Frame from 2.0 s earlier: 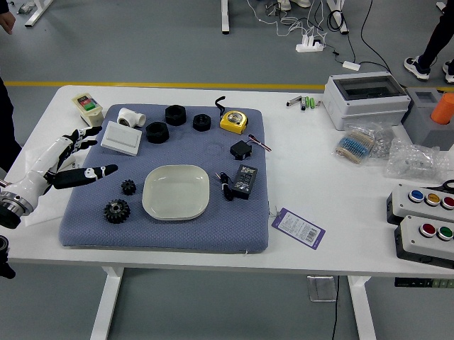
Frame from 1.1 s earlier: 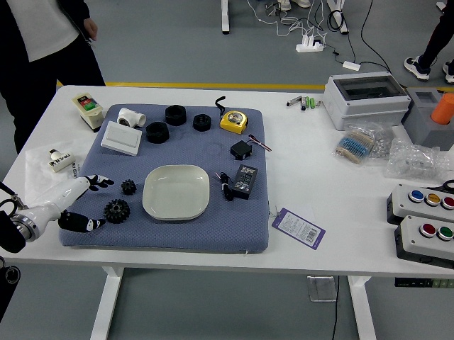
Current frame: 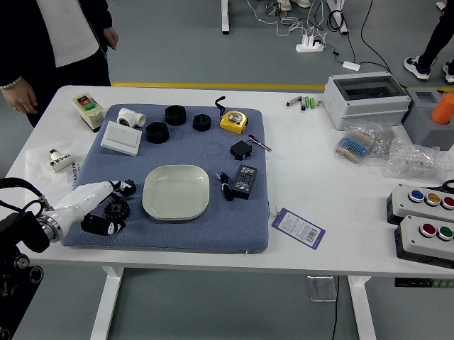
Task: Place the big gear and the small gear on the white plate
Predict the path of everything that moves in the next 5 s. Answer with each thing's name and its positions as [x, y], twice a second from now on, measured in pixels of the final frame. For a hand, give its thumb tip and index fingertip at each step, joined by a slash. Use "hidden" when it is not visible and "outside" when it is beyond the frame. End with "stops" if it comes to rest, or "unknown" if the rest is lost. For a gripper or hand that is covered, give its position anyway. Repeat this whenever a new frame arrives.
big black gear: [117, 211] [116, 211] [114, 207] [120, 195] [148, 181] [169, 181] [178, 189] stops
white and black robot hand: [124, 225]/[132, 193] [122, 220]/[128, 204] [121, 216]/[126, 203] [126, 203]/[132, 190] [151, 190]/[158, 176] [170, 189]/[178, 176] [177, 200]/[188, 166] [176, 188]/[188, 137] [138, 188]/[154, 150] [131, 195]/[145, 161] [131, 203]/[141, 171]

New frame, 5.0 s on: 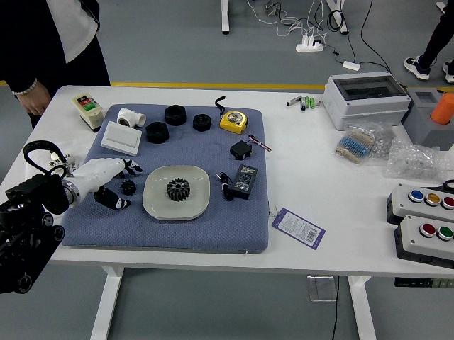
small black gear: [128, 187] [129, 187] [134, 175] [154, 169] [171, 176] [176, 184] stops
white and black robot hand: [131, 203]/[141, 171] [130, 198]/[137, 179] [134, 184]/[141, 170] [153, 177]/[161, 164] [169, 186]/[178, 172] [176, 194]/[185, 180] [178, 194]/[188, 179] [176, 194]/[184, 179] [175, 192]/[183, 177] [173, 197]/[184, 177] [176, 192]/[188, 163]

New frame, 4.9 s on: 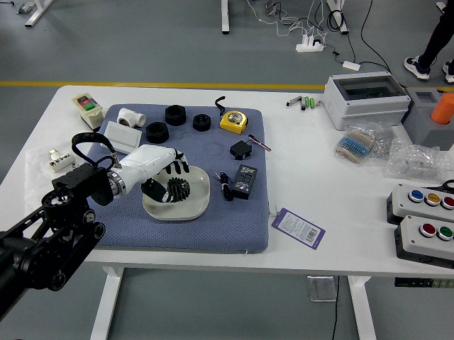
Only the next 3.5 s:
white and black robot hand: [175, 197]/[188, 171] [180, 172]/[188, 130] [160, 129]/[145, 90] [100, 108]/[88, 83] [46, 108]/[60, 98] [24, 113]/[55, 110] [31, 117]/[64, 117] [36, 120]/[70, 120]

